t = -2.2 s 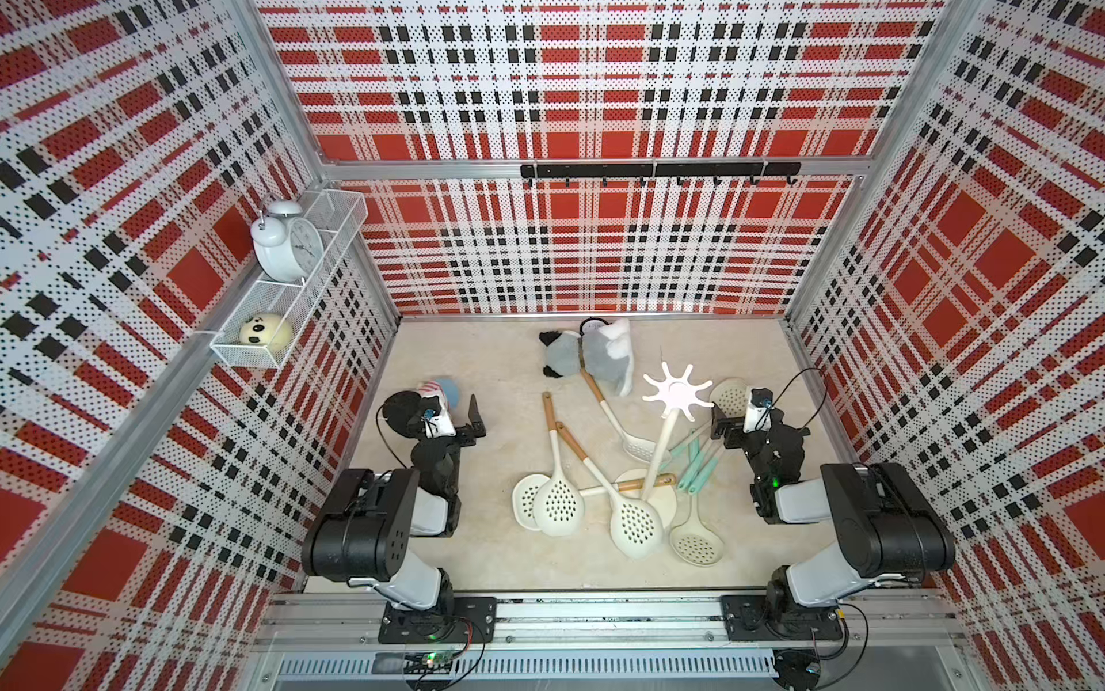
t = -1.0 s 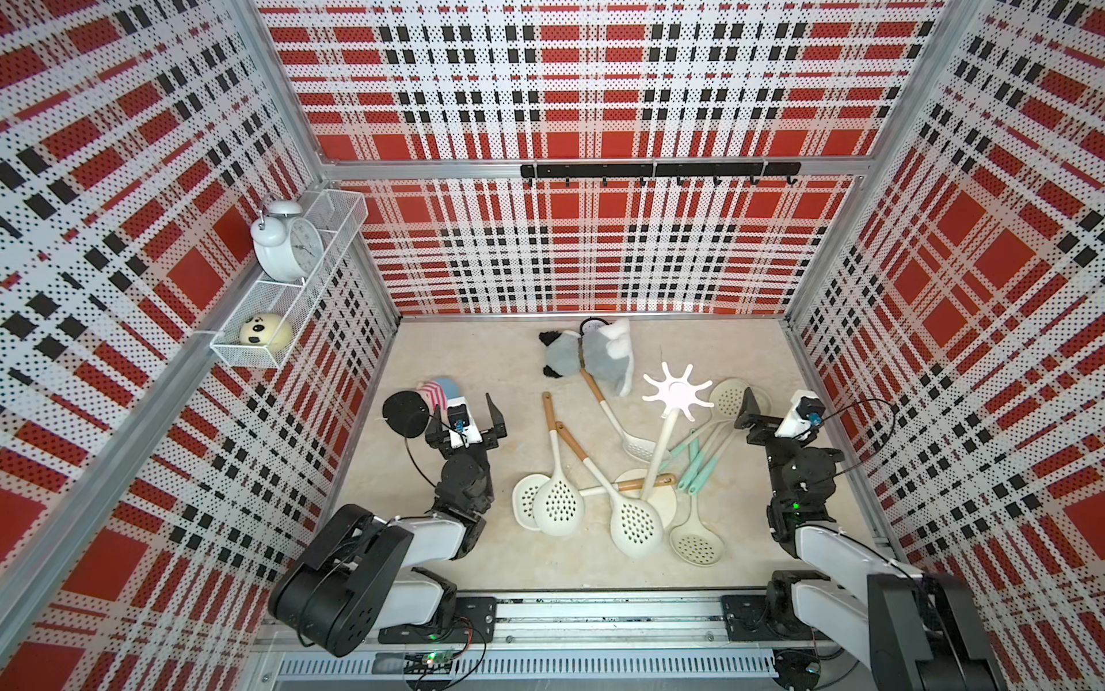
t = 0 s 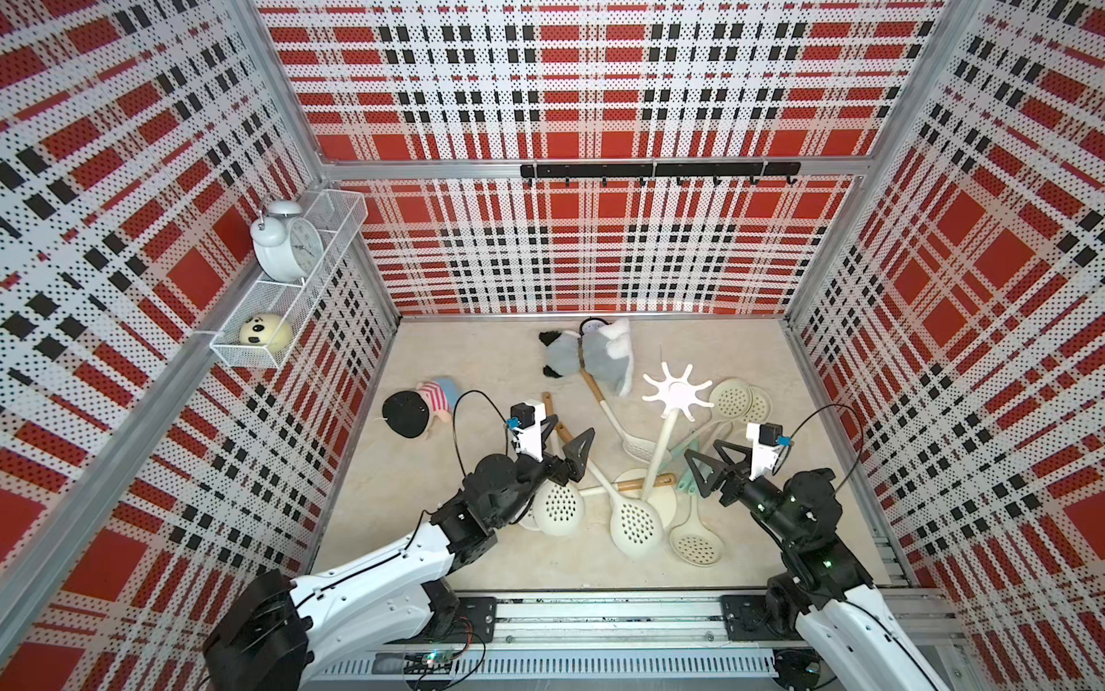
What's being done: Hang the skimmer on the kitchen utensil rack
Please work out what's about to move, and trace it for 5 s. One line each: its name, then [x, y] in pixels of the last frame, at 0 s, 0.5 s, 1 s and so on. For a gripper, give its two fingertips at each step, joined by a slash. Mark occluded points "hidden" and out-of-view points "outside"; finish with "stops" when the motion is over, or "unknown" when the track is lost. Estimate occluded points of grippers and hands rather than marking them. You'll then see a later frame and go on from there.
cream utensil rack: [661, 449] [661, 449] [660, 447] [661, 436] [689, 403] [711, 350] [688, 321] [637, 304] [598, 287] [633, 299] [629, 324]
cream slotted spoon with wooden handle: [623, 427] [623, 427] [623, 427] [623, 427] [635, 413] stops
grey and white plush toy: [589, 354] [589, 354] [589, 354] [589, 354] [587, 353] [585, 352] [585, 352] [558, 344] [517, 332] [493, 325] [487, 323]
robot's left gripper: [557, 418]/[593, 432] [577, 428]/[606, 444] [575, 432]/[600, 446] [567, 429]/[586, 440] [561, 424]/[578, 433] [557, 411]/[575, 417] [572, 400]/[592, 405] [577, 403]/[596, 407] [546, 403]/[564, 405] [551, 412]/[569, 414] [554, 411]/[572, 413]
robot's right gripper: [687, 452]/[714, 443] [674, 477]/[690, 458] [652, 461]/[660, 447] [647, 440]/[651, 431] [670, 407]/[678, 402] [717, 341]/[728, 339] [673, 310]/[682, 308] [651, 310]/[659, 308] [571, 272]/[578, 270] [630, 294]/[638, 291] [624, 317]/[632, 314]

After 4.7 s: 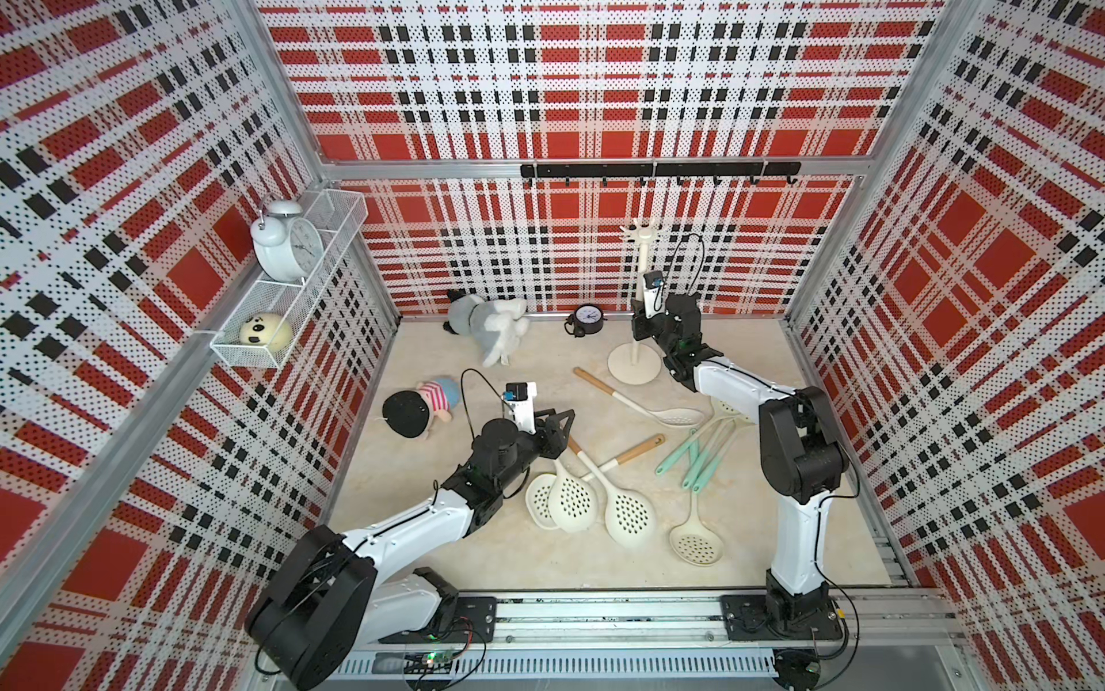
cream utensil rack: [639, 306] [622, 332] [604, 337] stops
cream skimmer with wooden handle: [558, 472] [558, 472] [558, 472] [558, 472] [558, 472] [558, 472] [554, 472] [543, 430] [595, 421] [622, 426] [632, 424]
robot's left gripper: [554, 412]/[573, 414] [552, 410]/[570, 412] [526, 422]/[545, 418] [540, 429]/[551, 425] [530, 435]/[543, 430] [536, 438]/[547, 434] [548, 433]/[555, 430] [534, 393]/[540, 391] [612, 390]/[618, 396] [643, 407]/[647, 414] [652, 407]/[656, 414]
robot's right gripper: [631, 299]/[640, 297] [612, 328]/[620, 324] [622, 315]/[663, 304] [649, 406]/[676, 404] [658, 423]/[684, 424] [657, 428]/[682, 430] [661, 428]/[685, 431] [666, 429]/[689, 430] [648, 401]/[647, 392] [666, 384]/[655, 364] [659, 388]/[653, 374]

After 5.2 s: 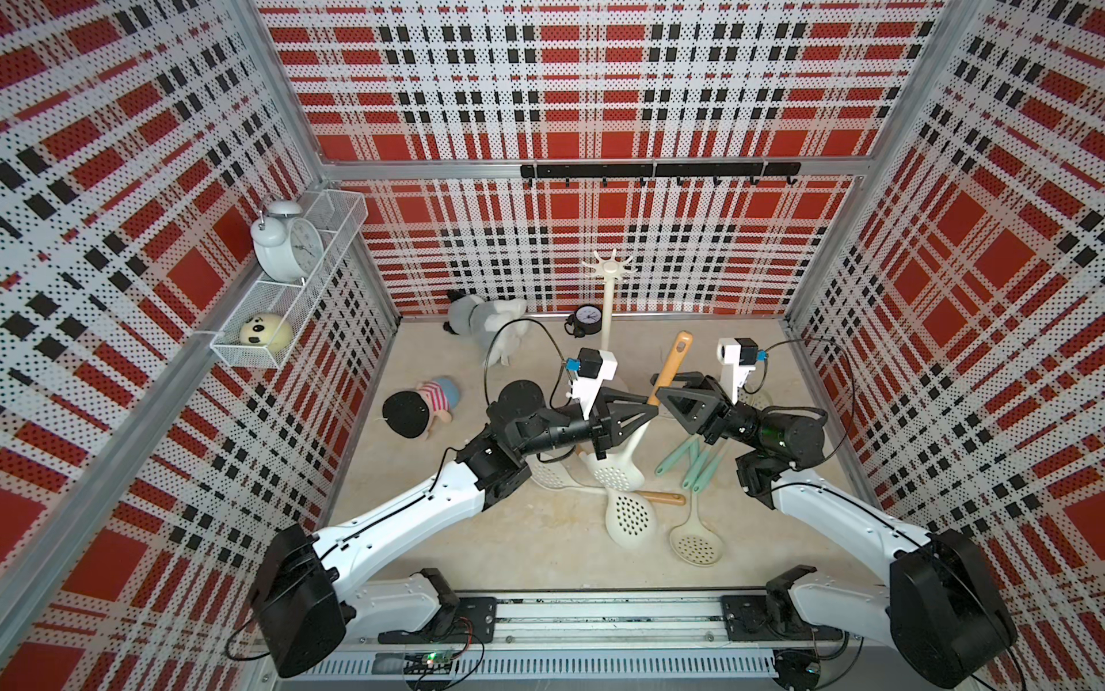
cream skimmer with wooden handle: [635, 423] [639, 420] [658, 420] [655, 415] [610, 399] [630, 411] [634, 415] [659, 408] [684, 400] [690, 386] [683, 375]
robot's left gripper: [654, 404]/[657, 411] [653, 389]/[665, 405] [659, 389]/[673, 402] [663, 394]/[672, 401] [619, 386]/[624, 389] [641, 404]/[643, 411] [647, 408]/[649, 416] [629, 386]/[641, 415] [566, 370]/[595, 381] [560, 364]/[587, 371] [561, 365]/[589, 372]
robot's right gripper: [659, 390]/[653, 378] [652, 380]/[652, 376] [666, 374]/[670, 372] [669, 375]/[674, 374] [664, 383]/[681, 358] [652, 380]/[641, 351] [637, 386]/[632, 367] [645, 373]/[645, 366] [659, 343]/[666, 339] [656, 327]/[664, 322] [645, 319]/[653, 314]

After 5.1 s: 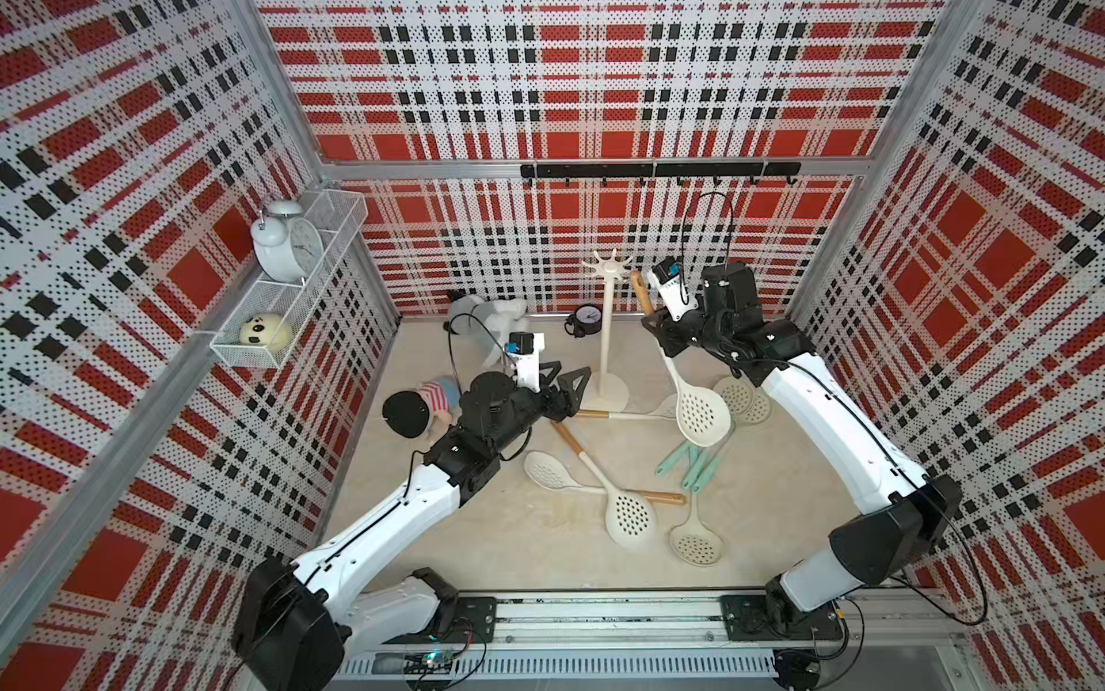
robot's left gripper: [561, 365]/[590, 372] [565, 368]/[594, 376] [570, 370]/[598, 377] [570, 371]/[598, 378] [570, 371]/[598, 378] [570, 344]/[598, 349] [581, 324]/[610, 331] stops

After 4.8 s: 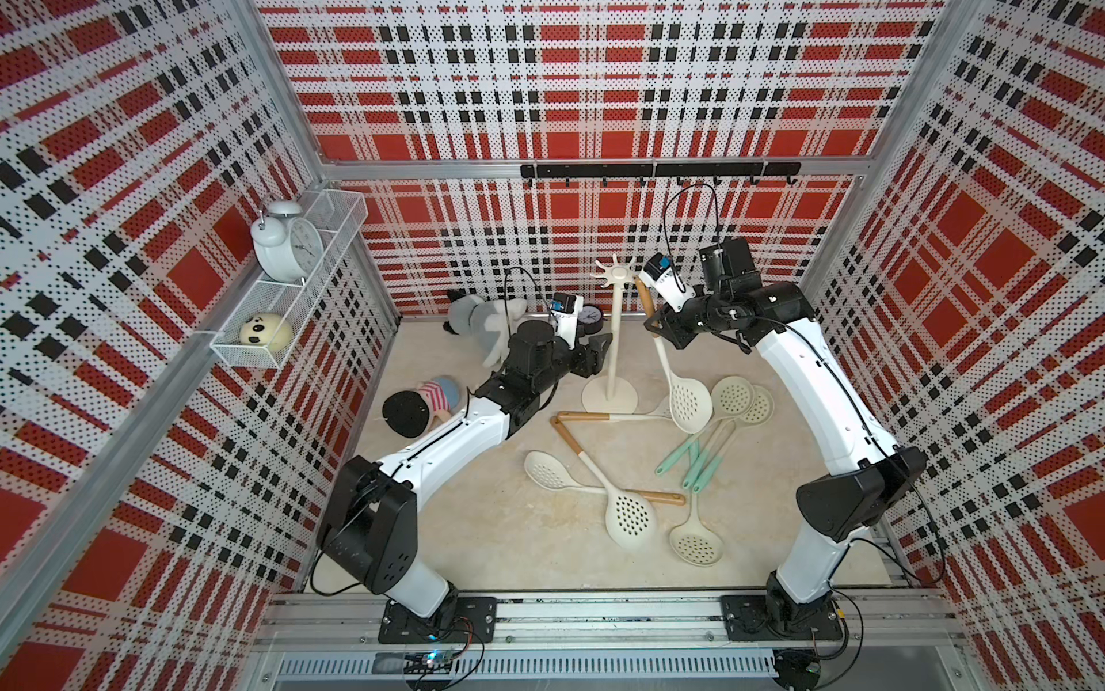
cream skimmer with wooden handle: [673, 368] [667, 370] [658, 371] [649, 367] [641, 359] [642, 358] [633, 350] stops
robot's left gripper: [583, 328]/[611, 337] [583, 319]/[614, 330] [580, 313]/[613, 323] [581, 315]/[614, 324] [586, 317]/[620, 327] [586, 317]/[618, 327] [577, 315]/[600, 320] [593, 301]/[615, 306] [599, 300]/[623, 306] [559, 328]/[589, 332] [548, 413]/[574, 416]
robot's right gripper: [647, 325]/[653, 319] [649, 331]/[655, 326] [642, 331]/[649, 326] [637, 328]/[643, 323] [632, 333]/[645, 323] [639, 329]/[658, 315] [654, 288]/[657, 287] [644, 283]/[645, 282] [635, 292]/[645, 286] [685, 325]/[716, 314] [642, 437]/[662, 430]

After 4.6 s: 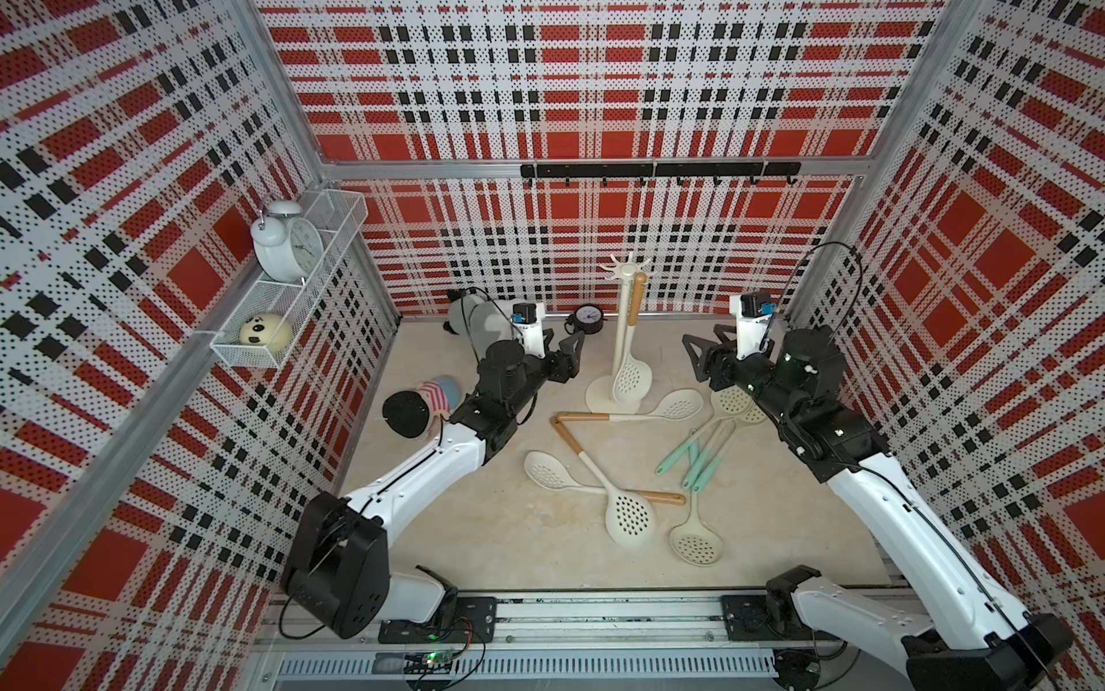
cream skimmer with wooden handle: [608, 491] [608, 491] [609, 484] [613, 468] [617, 452] [611, 430] [606, 429] [604, 416] [604, 415] [600, 405] [584, 374]
robot's left gripper: [554, 332]/[584, 336] [545, 419]/[571, 421] [514, 422]/[536, 418] [516, 424]/[539, 420] [541, 401]/[569, 403] [581, 379]/[606, 384] [580, 356]/[590, 375] [598, 367]/[601, 391] [603, 372]/[604, 380] [602, 359]/[605, 366] [599, 317]/[609, 320]
robot's right gripper: [684, 336]/[714, 328] [631, 453]/[649, 444] [591, 479]/[610, 465] [590, 476]/[596, 471] [603, 452]/[608, 448] [600, 427]/[604, 423] [598, 434]/[598, 428] [597, 430]/[595, 423] [597, 429]/[595, 422] [600, 435]/[605, 400] [671, 371]/[709, 365]

